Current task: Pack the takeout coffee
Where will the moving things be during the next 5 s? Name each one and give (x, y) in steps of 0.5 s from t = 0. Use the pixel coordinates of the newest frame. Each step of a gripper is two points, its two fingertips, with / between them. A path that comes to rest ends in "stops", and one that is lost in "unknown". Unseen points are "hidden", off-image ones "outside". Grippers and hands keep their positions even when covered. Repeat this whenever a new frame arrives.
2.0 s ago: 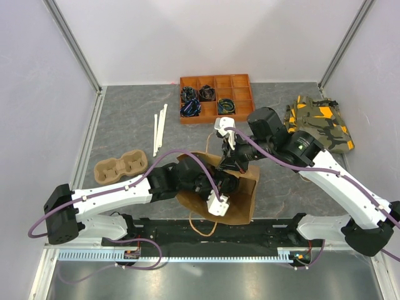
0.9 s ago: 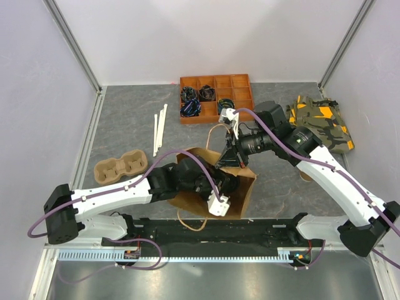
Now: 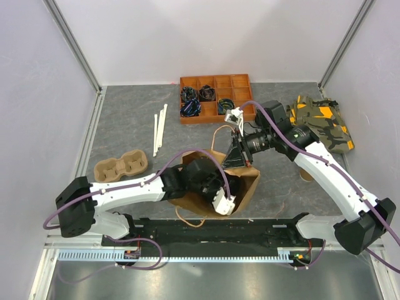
brown paper bag: (216, 184) (221, 176) (226, 172) (226, 172) (224, 171) (224, 169) (224, 167) stops
robot's left gripper: (232, 179)/(224, 194) (237, 176)/(229, 192) (240, 173)/(232, 189) (239, 171)/(231, 188) (236, 167)/(228, 187) (232, 166)/(224, 186) (230, 165)/(222, 186) (231, 162)/(223, 184) (231, 160)/(223, 182) (231, 156)/(223, 179) (228, 159)/(221, 182)
robot's right gripper: (220, 167)/(220, 167) (224, 163)/(224, 163) (228, 160)/(228, 160) (228, 159)/(228, 159) (227, 157)/(227, 157) (227, 151)/(227, 151) (227, 150)/(227, 150) (227, 149)/(227, 149) (227, 148)/(227, 148) (227, 147)/(227, 147) (229, 151)/(229, 151)

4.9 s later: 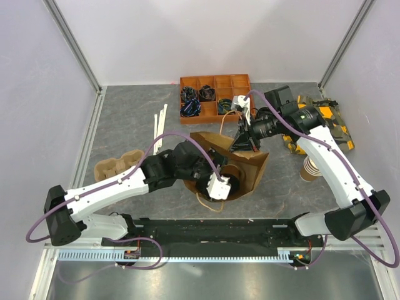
brown paper bag: (227, 166) (226, 169) (225, 169) (222, 163) (224, 159) (226, 158) stops
robot's left gripper: (229, 160)/(221, 183) (230, 158)/(223, 181) (228, 157)/(221, 180) (228, 150)/(224, 172) (228, 125)/(229, 147) (218, 96)/(228, 119) (179, 78)/(197, 91) (150, 102)/(166, 104) (149, 113)/(154, 113) (150, 119)/(156, 119) (152, 125)/(156, 125)
robot's right gripper: (229, 149)/(229, 149) (228, 155)/(228, 155) (226, 154)/(226, 154) (224, 148)/(224, 148) (227, 142)/(227, 142) (231, 137)/(231, 136) (232, 137)/(234, 129) (232, 130)/(239, 115) (241, 112)/(254, 97) (245, 105)/(261, 91) (246, 104)/(263, 91)

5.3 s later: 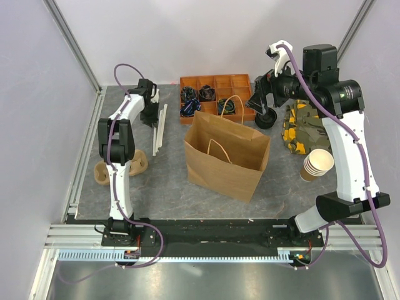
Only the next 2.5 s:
white wrapped straw: (156, 135) (173, 118) (190, 100) (208, 94) (227, 139) (229, 163)
robot's left gripper: (152, 126)/(156, 126) (146, 124)/(146, 124) (150, 61)/(150, 61) (220, 92)/(220, 92) (234, 132)/(234, 133) (228, 110)/(228, 130)
robot's right gripper: (247, 103)/(263, 90) (247, 104)/(263, 90) (246, 100)/(263, 86) (251, 92)/(271, 79) (254, 99)/(274, 86) (255, 99)/(276, 87)

